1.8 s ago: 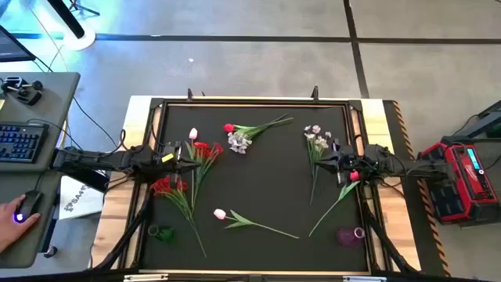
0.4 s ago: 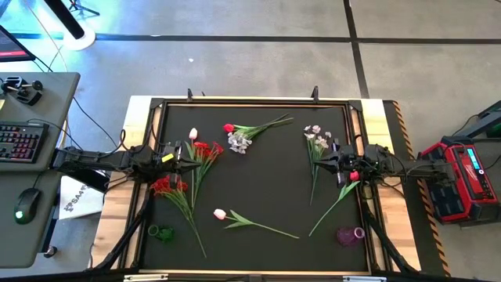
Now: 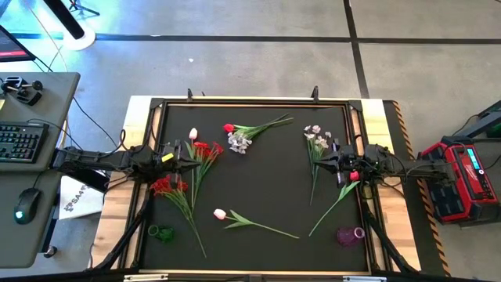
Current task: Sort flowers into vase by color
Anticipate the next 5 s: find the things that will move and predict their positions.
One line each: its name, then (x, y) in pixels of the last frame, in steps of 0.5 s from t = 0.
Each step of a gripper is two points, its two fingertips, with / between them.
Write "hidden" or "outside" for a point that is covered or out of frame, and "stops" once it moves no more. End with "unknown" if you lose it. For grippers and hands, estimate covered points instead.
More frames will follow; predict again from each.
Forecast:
cream-white flower bunch: (315, 151) (315, 151) (315, 151) (315, 151) (315, 151) (315, 151) (315, 151) (316, 151) (322, 152) (328, 153) (335, 154)
left gripper: (201, 163)/(201, 164) (201, 158)/(201, 160) (195, 141)/(196, 143) (192, 135)/(193, 136) (196, 138)/(196, 139) (204, 139)/(204, 141) (212, 142)/(212, 144) (213, 141)/(213, 143) (215, 141)/(215, 144) (217, 142)/(217, 144) (219, 143)/(219, 145)
right gripper: (314, 161)/(314, 163) (314, 161)/(314, 163) (319, 141)/(318, 143) (331, 125)/(330, 126) (330, 123)/(329, 125) (318, 123)/(312, 133) (320, 149)/(307, 152) (320, 155)/(311, 157) (326, 159)/(320, 161) (334, 162)/(330, 164) (342, 165)/(341, 168)

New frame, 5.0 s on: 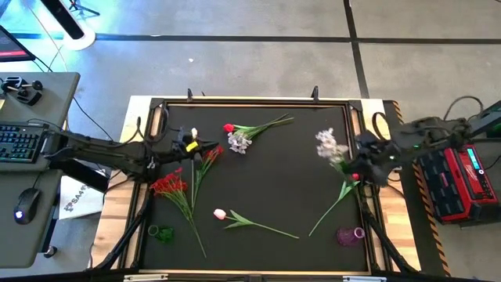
cream-white flower bunch: (335, 154) (346, 178) (358, 195) (364, 212) (366, 226) (371, 230) (362, 232) (363, 227) (364, 223) stops
left gripper: (219, 143)/(219, 145) (241, 152)/(241, 153) (251, 151)/(251, 153) (252, 150)/(252, 152) (252, 150)/(252, 151) (252, 154)/(252, 156) (252, 158)/(252, 161) (273, 169)/(273, 176) (294, 179)/(293, 192) (313, 193)/(311, 208) (316, 197)/(312, 210)
right gripper: (342, 165)/(341, 168) (351, 187)/(348, 190) (360, 204)/(357, 207) (366, 217)/(364, 219) (368, 225)/(366, 227) (371, 223)/(368, 228) (362, 211)/(359, 235) (360, 200)/(359, 221) (357, 190)/(359, 208) (354, 183)/(356, 199) (350, 164)/(355, 182)

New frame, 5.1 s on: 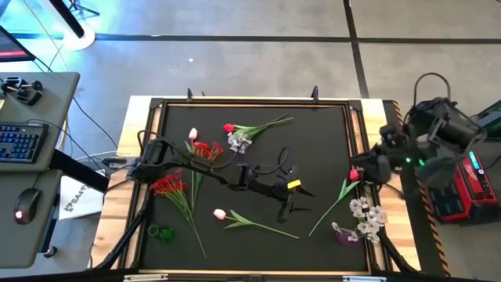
cream-white flower bunch: (366, 219) (365, 219) (364, 221) (364, 221) (358, 225) (358, 230) (355, 226) (345, 217) (331, 204) (322, 196) (323, 193)
red tulip: (340, 196) (340, 196) (340, 196) (340, 196) (340, 196) (340, 196) (340, 196) (338, 195) (333, 193) (330, 192) (328, 190)
purple glass vase: (349, 236) (349, 236) (349, 236) (349, 236) (349, 236) (350, 236) (348, 234) (342, 227) (335, 215) (332, 206) (331, 207)
left gripper: (315, 197)/(312, 210) (299, 184)/(297, 198) (293, 182)/(290, 196) (292, 182)/(290, 196) (292, 182)/(290, 196) (293, 181)/(290, 195) (294, 180)/(292, 193) (294, 180)/(293, 193) (289, 176)/(287, 190) (282, 174)/(280, 187) (280, 175)/(278, 188)
right gripper: (349, 159)/(355, 178) (358, 177)/(364, 194) (359, 183)/(363, 204) (355, 195)/(362, 215) (352, 200)/(360, 222) (352, 202)/(358, 226) (350, 206)/(354, 228) (342, 204)/(345, 223) (333, 196)/(336, 214) (328, 190)/(332, 208) (327, 190)/(331, 208)

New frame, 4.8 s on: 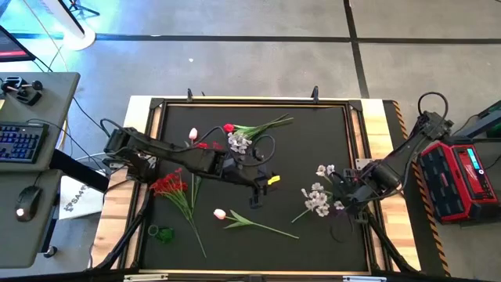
cream-white flower bunch: (323, 195) (323, 191) (323, 187) (323, 183) (330, 191) (334, 190) stops
lilac-white flower bunch: (250, 136) (250, 136) (250, 136) (250, 136) (250, 136) (250, 136) (250, 136) (250, 135) (247, 133) (248, 125) (254, 111)
red tulip: (250, 127) (250, 127) (250, 127) (250, 127) (250, 127) (250, 127) (250, 127) (250, 127) (250, 125) (261, 123) (289, 121)
red tulip: (330, 192) (325, 187) (320, 183) (315, 178) stops
purple glass vase: (332, 206) (329, 208) (326, 210) (323, 212) stops
left gripper: (280, 175)/(278, 189) (279, 173)/(277, 187) (279, 171)/(276, 185) (278, 169)/(276, 183) (276, 154)/(274, 168) (271, 150)/(269, 164) (263, 136)/(265, 151) (253, 125)/(257, 137) (250, 126)/(252, 130) (252, 121)/(253, 125) (261, 112)/(261, 115)
right gripper: (328, 190)/(333, 208) (327, 191)/(330, 209) (325, 192)/(326, 210) (324, 193)/(323, 211) (326, 197)/(323, 215) (344, 188)/(344, 205) (349, 167)/(349, 184) (341, 143)/(338, 157) (329, 129)/(322, 140) (321, 130)/(313, 138) (315, 134)/(309, 142)

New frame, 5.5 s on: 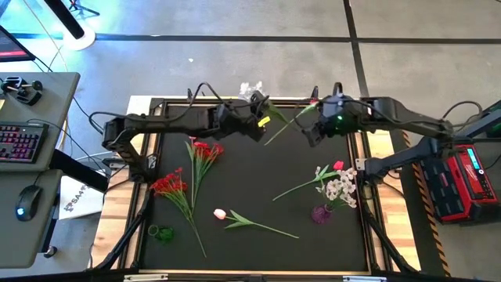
lilac-white flower bunch: (262, 101) (261, 93) (260, 95) (255, 107) (255, 134) (255, 124) (256, 117) (254, 125) (251, 142) (255, 142) (260, 139)
red tulip: (300, 116) (298, 112) (297, 109) (306, 96) (294, 135) (291, 128) (293, 113) (296, 92) (293, 81) (283, 109) (279, 135)
left gripper: (267, 104)/(268, 107) (265, 97)/(267, 100) (265, 99)/(267, 101) (264, 110)/(265, 112) (260, 136)/(261, 138) (260, 127)/(261, 129) (262, 119)/(262, 122) (260, 128)/(261, 130) (258, 144)/(259, 146) (259, 143)/(260, 145) (262, 140)/(262, 142)
right gripper: (301, 119)/(302, 133) (296, 109)/(299, 119) (295, 111)/(296, 115) (301, 103)/(302, 106) (305, 104)/(308, 110) (294, 112)/(299, 117) (289, 116)/(292, 119) (293, 109)/(296, 111) (302, 103)/(305, 104) (294, 119)/(296, 123) (282, 133)/(283, 143)

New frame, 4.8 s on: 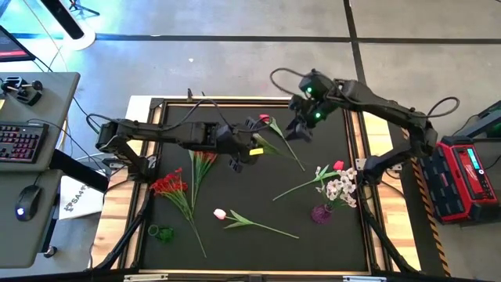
cream-white flower bunch: (337, 190) (337, 190) (337, 190) (337, 190) (337, 190) (337, 190) (338, 190) (338, 193) (340, 196) stops
lilac-white flower bunch: (258, 140) (262, 136) (262, 131) (275, 104) (309, 87) (325, 109) (328, 138) (328, 160) (326, 174) (325, 184) (323, 186)
left gripper: (261, 141)/(261, 143) (263, 137)/(264, 140) (264, 131)/(268, 142) (272, 124)/(277, 138) (270, 117)/(273, 134) (278, 124)/(280, 138) (288, 137)/(290, 149) stops
right gripper: (285, 129)/(285, 139) (278, 139)/(279, 150) (279, 143)/(280, 146) (287, 119)/(287, 122) (316, 107)/(316, 110) (328, 129)/(328, 132) (332, 156)/(332, 159) (333, 174)/(333, 177) (332, 182)/(333, 185) (328, 187)/(329, 190) (326, 188)/(326, 191)

